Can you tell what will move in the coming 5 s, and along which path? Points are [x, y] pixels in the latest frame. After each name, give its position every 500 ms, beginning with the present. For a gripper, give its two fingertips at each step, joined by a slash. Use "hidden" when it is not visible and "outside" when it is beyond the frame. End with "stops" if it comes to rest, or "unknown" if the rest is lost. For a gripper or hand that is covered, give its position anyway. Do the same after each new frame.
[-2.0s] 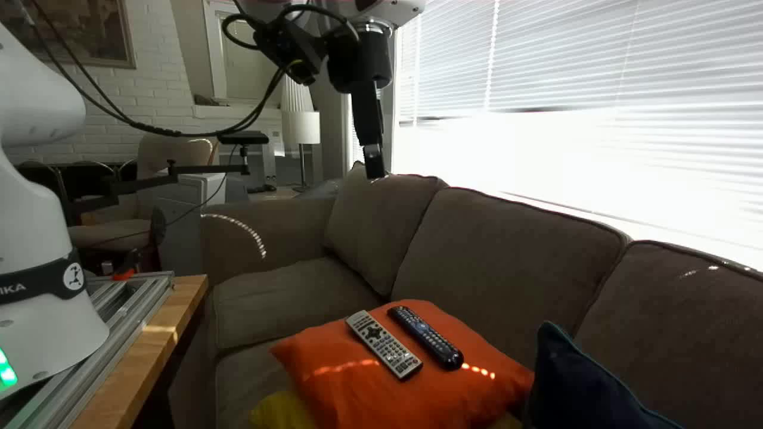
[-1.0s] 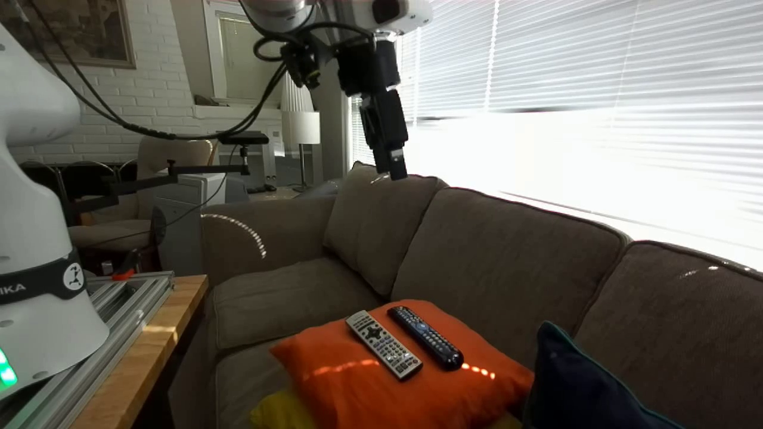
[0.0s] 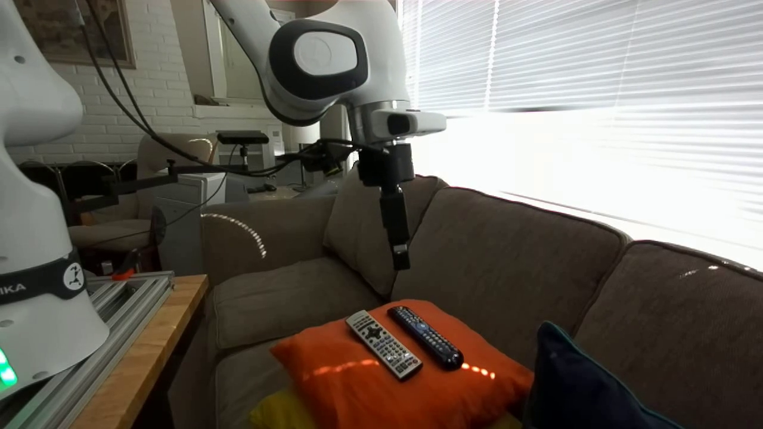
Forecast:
gripper: [404, 268]/[399, 252] [393, 278]/[404, 261] [335, 300]/[363, 287] [347, 309]/[372, 289] [364, 324]/[389, 301] [366, 334]/[392, 310] [358, 332]/[386, 308] [365, 346]/[391, 319] [368, 355]/[393, 327] [378, 357]/[396, 336] [374, 347]/[388, 331]

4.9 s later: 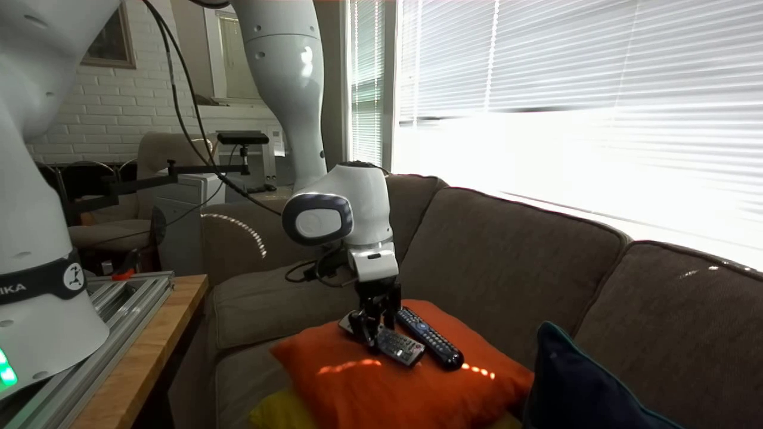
silver remote control: [381, 338] [375, 334] [373, 332] [373, 332] [373, 332] [372, 336] [375, 335] [387, 324] [406, 314] [422, 343] [426, 364]
gripper: [375, 351]/[390, 334] [363, 314]/[374, 300] [370, 303]/[381, 287] [366, 321]/[385, 296] [358, 338]/[379, 312] [360, 347]/[377, 325] [366, 345]/[379, 329] [378, 335]/[391, 318] [403, 325]/[408, 307] [424, 356]/[416, 336] [440, 392]/[424, 371]

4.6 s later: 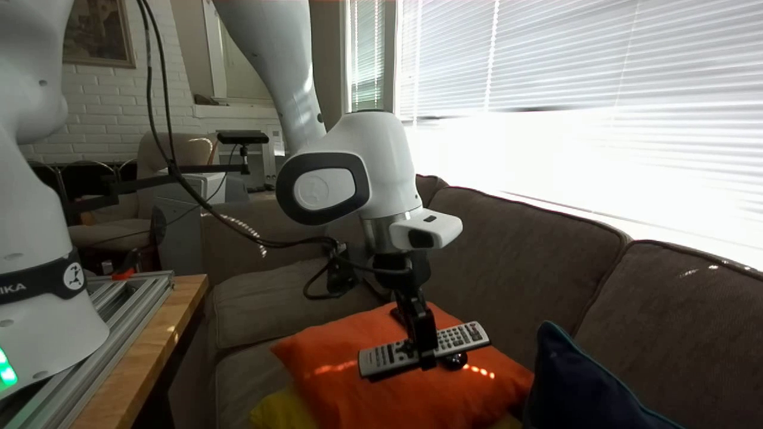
silver remote control: [424, 350] [427, 368] [429, 385] [448, 412] [479, 424] hidden hidden hidden hidden hidden hidden
gripper: [428, 365]/[418, 345] [441, 395]/[424, 374] [442, 395]/[423, 375] outside/[432, 416] outside outside outside outside outside outside outside

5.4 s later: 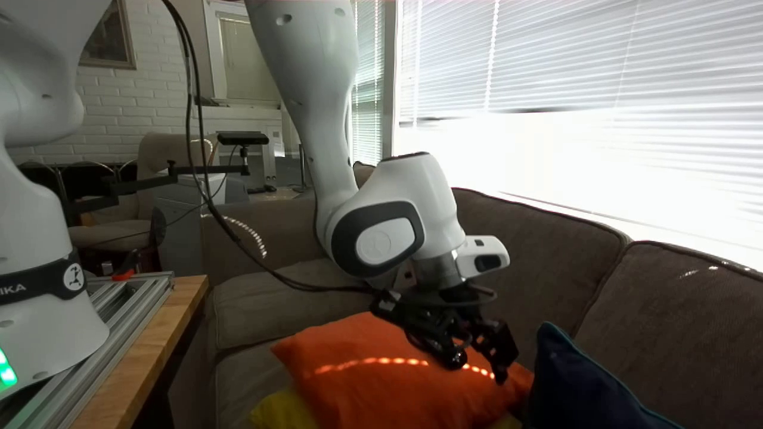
gripper: [500, 378]/[453, 358] [455, 333]/[421, 307] [449, 330]/[417, 303] [455, 341]/[436, 313] [429, 338]/[431, 313] [421, 334]/[437, 310] [420, 334]/[438, 312] [419, 341]/[444, 321] [417, 346]/[444, 330] [423, 348]/[439, 338] [434, 348]/[447, 335]

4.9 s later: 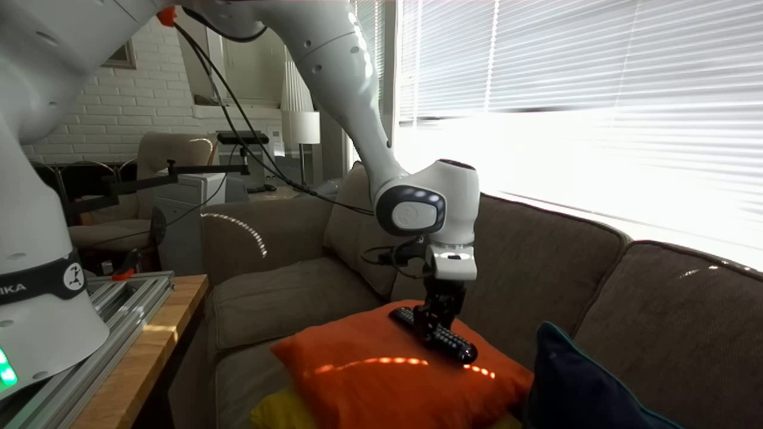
black remote control: [434, 334] [447, 347] [458, 381] [457, 389] [461, 410] [463, 421] hidden hidden hidden hidden hidden
gripper: [429, 347]/[444, 336] [454, 365]/[459, 347] [476, 402]/[467, 378] [479, 407]/[464, 382] [482, 420]/[459, 397] outside outside outside outside outside outside

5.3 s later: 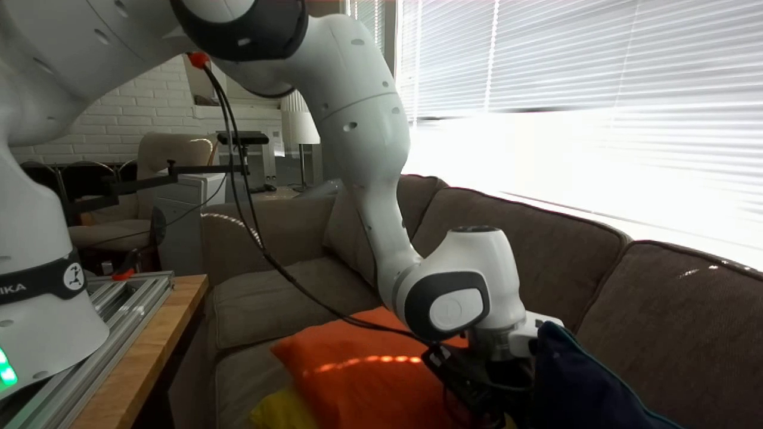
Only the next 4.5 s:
orange pillow: [399, 369] [399, 369] [399, 369] [399, 369] [399, 371] [398, 372] [399, 370] [397, 362] [388, 339] [369, 315]
dark blue pillow: [584, 396] [584, 397] [583, 403] [582, 412] [581, 415] [581, 417] [580, 413] [577, 404] stops
gripper: outside [506, 428]/[469, 387] outside/[436, 383] outside/[430, 380] outside/[424, 379] [441, 426]/[426, 389] [438, 408]/[434, 399] [435, 372]/[433, 367] [427, 309]/[424, 306] [394, 268]/[391, 266]

